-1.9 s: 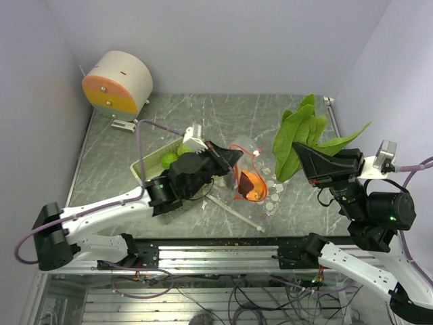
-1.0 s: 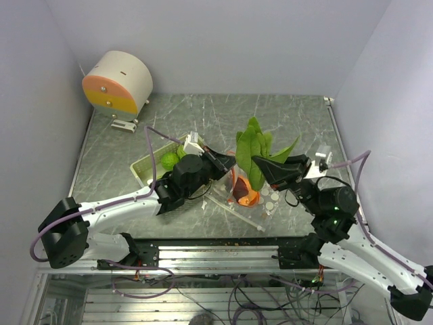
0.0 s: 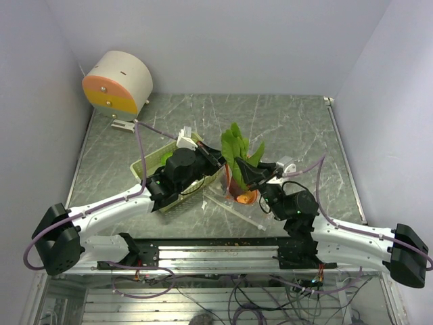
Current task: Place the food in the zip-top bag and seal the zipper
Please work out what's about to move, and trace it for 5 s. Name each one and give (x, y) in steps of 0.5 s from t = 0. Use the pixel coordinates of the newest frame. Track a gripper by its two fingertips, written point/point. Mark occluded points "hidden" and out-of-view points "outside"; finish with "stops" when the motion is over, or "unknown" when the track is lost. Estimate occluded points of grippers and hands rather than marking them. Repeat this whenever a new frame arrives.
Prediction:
clear zip-top bag with orange zipper: (234, 181) (238, 186) (232, 186) (230, 182) (232, 176) (236, 173) (242, 175) (244, 175) stops
green leafy vegetable: (238, 155) (237, 159) (240, 161) (243, 158) (245, 151) (247, 159) (246, 184) (244, 202) (243, 200) (244, 199) (245, 197)
orange and dark red food slice: (242, 192) (247, 195) (242, 196) (240, 192) (243, 184) (244, 183) (246, 191) (243, 187) (242, 185) stops
purple vegetable: hidden (229, 192) (225, 189) (224, 186) (229, 181) (231, 178) (231, 182) (231, 183) (230, 183) hidden hidden
clear bag with white polka dots: (248, 188) (250, 188) (250, 186) (250, 184) (250, 182) (249, 181) (248, 179) stops
robot's left gripper: (232, 154)/(232, 154) (233, 157)/(233, 157) (233, 162)/(233, 162) (233, 158)/(233, 158) (240, 154)/(240, 154) (243, 153)/(243, 153) (246, 158)/(246, 158) (243, 159)/(243, 159) stops
robot's right gripper: (238, 156)/(239, 156) (234, 164)/(236, 163) (243, 166)/(244, 166) (247, 157)/(249, 157) (245, 152)/(246, 152) (247, 158)/(260, 154) (236, 158)/(254, 151) (237, 186)/(253, 179) (238, 200)/(254, 193) (240, 206)/(252, 202) (240, 203)/(260, 198)

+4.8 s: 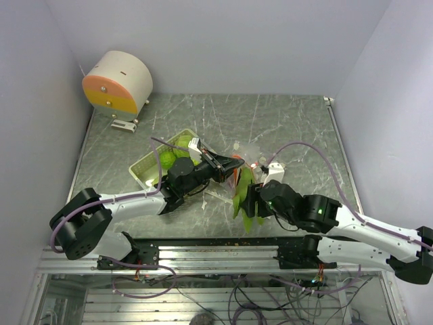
clear zip-top bag with orange zipper: (246, 173) (245, 172) (245, 172) (242, 177) (240, 187) (236, 186) (237, 185) (241, 183) (242, 183) (252, 183) (233, 169)
green leafy vegetable: (246, 198) (246, 192) (250, 181) (248, 181) (249, 190) (242, 187) (242, 186) (242, 184) (237, 188) (249, 187) (228, 166)
orange and dark red food slice: (244, 183) (244, 183) (247, 185) (249, 193) (248, 200) (239, 200) (240, 199) (240, 196) (242, 196) (259, 187) (231, 176)
purple vegetable: hidden hidden hidden hidden (231, 195) (228, 192) (228, 192) hidden (254, 201) hidden (246, 181)
robot's left gripper: (243, 161)/(243, 161) (244, 162)/(244, 162) (245, 161)/(245, 161) (246, 161)/(246, 161) (245, 163)/(245, 163) (245, 165)/(245, 165) (246, 164)/(246, 164) (241, 164)/(241, 164) (222, 161)/(230, 159) (202, 170)/(210, 171) (195, 181)/(204, 183)
robot's right gripper: (243, 204)/(258, 200) (250, 196)/(251, 196) (259, 177)/(260, 176) (245, 170)/(256, 169) (247, 168)/(263, 165) (257, 191)/(269, 190) (248, 193)/(255, 193) (253, 179)/(254, 179) (251, 169)/(252, 169) (255, 154)/(255, 154) (250, 143)/(251, 143)

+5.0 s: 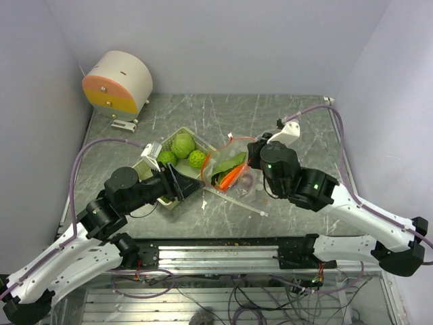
clear zip-top bag with orange zipper: (233, 169) (231, 161) (227, 158) (228, 157) (227, 155) (228, 154) (230, 156) (228, 159) (232, 176) (225, 188) (225, 189)
green leafy vegetable: (228, 167) (228, 160) (223, 158) (221, 157) (222, 156) (223, 153) (224, 154) (226, 161) (237, 177) (232, 187) (232, 187)
orange and dark red food slice: (231, 176) (233, 171) (229, 168) (230, 165) (225, 164) (229, 164) (231, 166) (233, 172) (242, 186) (231, 200) (231, 201)
purple vegetable: (246, 181) (248, 172) (242, 168) (243, 167) (243, 164) (245, 164) (247, 165) (230, 183) (228, 195) (214, 194) (213, 194)
robot's left gripper: (195, 181)/(204, 183) (199, 189)/(208, 190) (203, 181)/(211, 180) (213, 185)/(218, 184) (208, 186)/(214, 185) (207, 182)/(214, 180) (214, 177)/(214, 177) (213, 158)/(213, 158) (225, 170)/(225, 170) (222, 176)/(222, 176) (222, 175)/(222, 175)
robot's right gripper: (250, 143)/(251, 143) (244, 134)/(245, 134) (237, 130)/(237, 131) (238, 128)/(239, 128) (238, 127)/(239, 127) (239, 125)/(240, 126) (240, 128)/(241, 129) (242, 142)/(243, 142) (244, 156)/(251, 153) (229, 183)/(234, 177) (226, 202)/(233, 193)

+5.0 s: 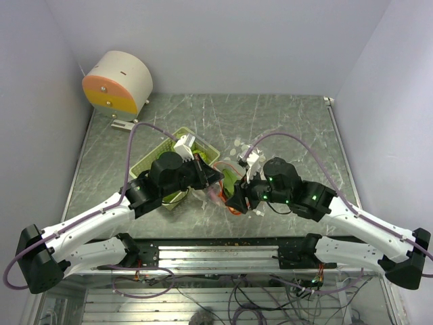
clear zip-top bag with orange zipper: (225, 189) (225, 189) (225, 189) (234, 186) (239, 185) (236, 186) (246, 217) stops
green leafy vegetable: (232, 187) (233, 187) (233, 188) (247, 189) (256, 189) (256, 188) (235, 199) (238, 203) stops
orange and dark red food slice: (231, 201) (233, 202) (234, 202) (238, 195) (241, 191) (241, 193) (234, 216) (237, 223) stops
purple vegetable: (213, 194) (213, 194) (213, 194) (216, 191) (218, 191) (217, 196) (236, 225) (231, 235) stops
robot's left gripper: (222, 175)/(222, 175) (222, 175)/(222, 175) (222, 174)/(222, 174) (200, 166)/(216, 169) (201, 165)/(217, 178) (207, 156)/(220, 179) (219, 158)/(229, 184) (221, 163)/(230, 188) (215, 164)/(224, 190) (217, 168)/(224, 193) (218, 169)/(225, 194)
robot's right gripper: (226, 203)/(233, 194) (217, 194)/(225, 188) (220, 190)/(221, 189) (227, 180)/(228, 179) (224, 163)/(225, 162) (226, 166)/(226, 165) (226, 162)/(226, 162) (239, 172)/(264, 167) (254, 191)/(277, 194) (256, 192)/(274, 195) (258, 192)/(273, 194)

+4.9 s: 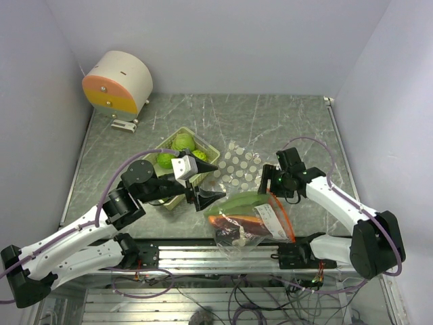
clear zip-top bag with orange zipper: (248, 220) (245, 215) (257, 191) (251, 197) (254, 211) (256, 219) (252, 214) (252, 213) (252, 206) (243, 199) (232, 203)
green leafy vegetable: (238, 203) (237, 200) (244, 179) (235, 188) (241, 204) (246, 214) (246, 209) (246, 209) (246, 204) (239, 202) (230, 206)
orange and dark red food slice: (237, 223) (236, 222) (245, 202) (236, 215) (241, 231) (245, 239) (242, 234) (241, 233) (236, 224) (226, 212) (216, 209)
purple vegetable: (231, 235) (231, 235) (245, 215) (239, 228) (248, 242) (255, 248) (252, 239) (251, 237) (244, 228) (229, 219) hidden
robot's left gripper: (218, 169)/(225, 194) (218, 170)/(225, 194) (217, 173)/(222, 195) (218, 179)/(219, 206) (230, 174)/(229, 201) (253, 170)/(251, 187) (259, 174)/(255, 185) (261, 178)/(258, 186) (261, 184)/(261, 184) (248, 176)/(248, 176) (236, 188)/(236, 188)
robot's right gripper: (259, 192)/(275, 195) (258, 189)/(259, 189) (250, 157)/(251, 156) (254, 163)/(254, 162) (264, 184)/(264, 182) (265, 190)/(265, 189) (265, 191)/(264, 190) (265, 191)/(264, 189) (263, 189)/(263, 187) (260, 185)/(260, 168) (258, 167)/(261, 152)

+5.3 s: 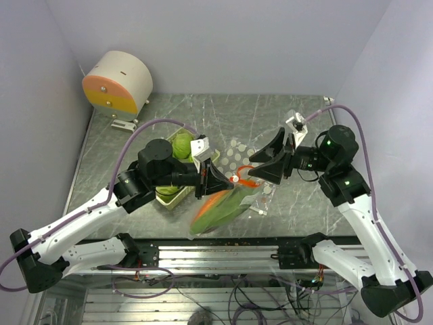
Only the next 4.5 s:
clear zip-top bag with orange zipper: (225, 205) (222, 212) (220, 213) (217, 213) (215, 214) stops
green leafy vegetable: (225, 209) (222, 217) (220, 217) (217, 216) (216, 217) (216, 218) (215, 219) (214, 217) stops
orange and dark red food slice: (210, 207) (211, 211) (210, 210) (207, 210) (206, 212) (205, 213) (205, 213) (202, 212) stops
robot's left gripper: (233, 187)/(233, 187) (232, 188)/(232, 188) (231, 188)/(231, 188) (227, 188)/(227, 188) (225, 188)/(225, 188) (224, 188)/(224, 188) stops
robot's right gripper: (249, 171)/(249, 159) (232, 187)/(229, 174) (227, 185)/(225, 178) (224, 175)/(224, 165) (227, 179)/(227, 169) (225, 179)/(225, 176) (227, 183)/(225, 176) (224, 185)/(221, 176) (225, 188)/(221, 180) (224, 185)/(223, 183)

